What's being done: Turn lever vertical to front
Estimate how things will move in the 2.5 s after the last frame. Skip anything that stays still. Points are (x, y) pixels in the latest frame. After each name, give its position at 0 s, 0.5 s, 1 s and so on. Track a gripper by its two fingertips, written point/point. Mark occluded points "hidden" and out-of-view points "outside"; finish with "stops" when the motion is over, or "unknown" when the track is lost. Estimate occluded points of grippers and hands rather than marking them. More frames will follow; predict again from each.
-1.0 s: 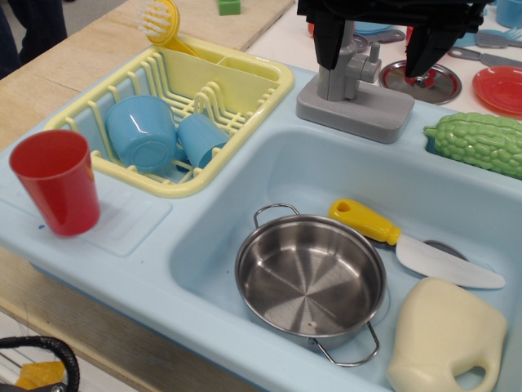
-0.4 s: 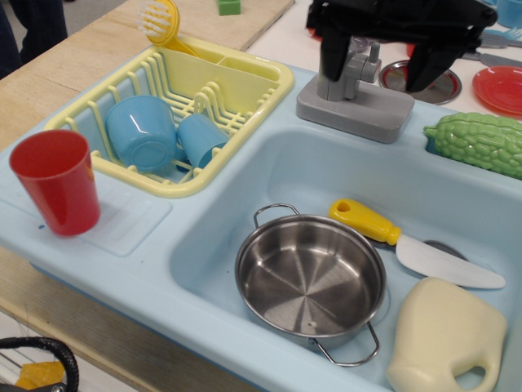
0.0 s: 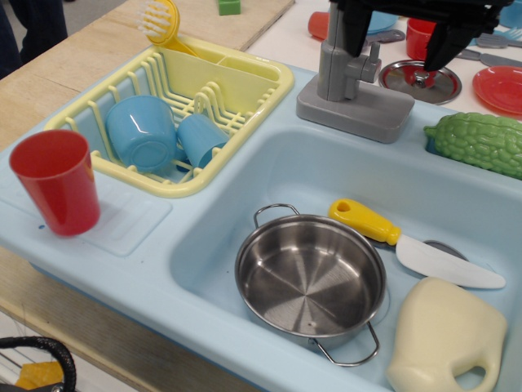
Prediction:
black robot gripper: (354, 56)/(429, 71) (365, 49)/(430, 64) (365, 61)/(388, 64) (362, 81)/(375, 82) (343, 158)/(356, 158) (337, 185)/(351, 183)

